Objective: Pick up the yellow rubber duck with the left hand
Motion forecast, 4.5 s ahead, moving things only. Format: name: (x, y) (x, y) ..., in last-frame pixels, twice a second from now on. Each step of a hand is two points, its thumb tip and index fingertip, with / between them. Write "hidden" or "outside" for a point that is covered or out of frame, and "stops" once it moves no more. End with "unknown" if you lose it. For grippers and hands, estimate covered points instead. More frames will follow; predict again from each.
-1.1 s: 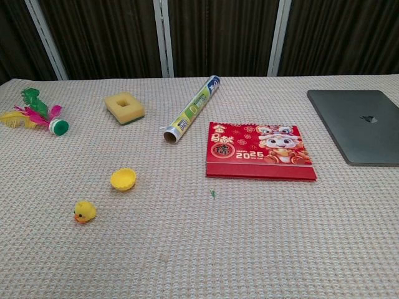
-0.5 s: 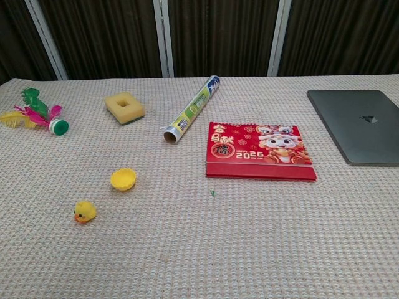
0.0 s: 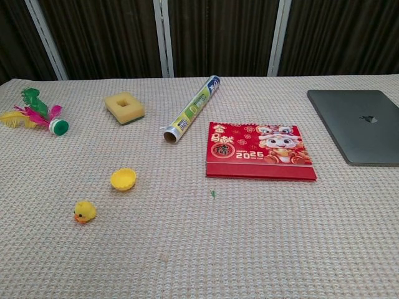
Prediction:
yellow rubber duck: (85, 212) (85, 212) (85, 212) (85, 212) (91, 198) (102, 174) (119, 174) (123, 176) stops
left robot hand: outside (18, 215)/(37, 173) (54, 225)/(74, 191) (72, 224)/(87, 199) (84, 207)/(96, 187) (95, 182)/(106, 164) (113, 182)/(122, 165) (116, 180)/(132, 154) outside outside

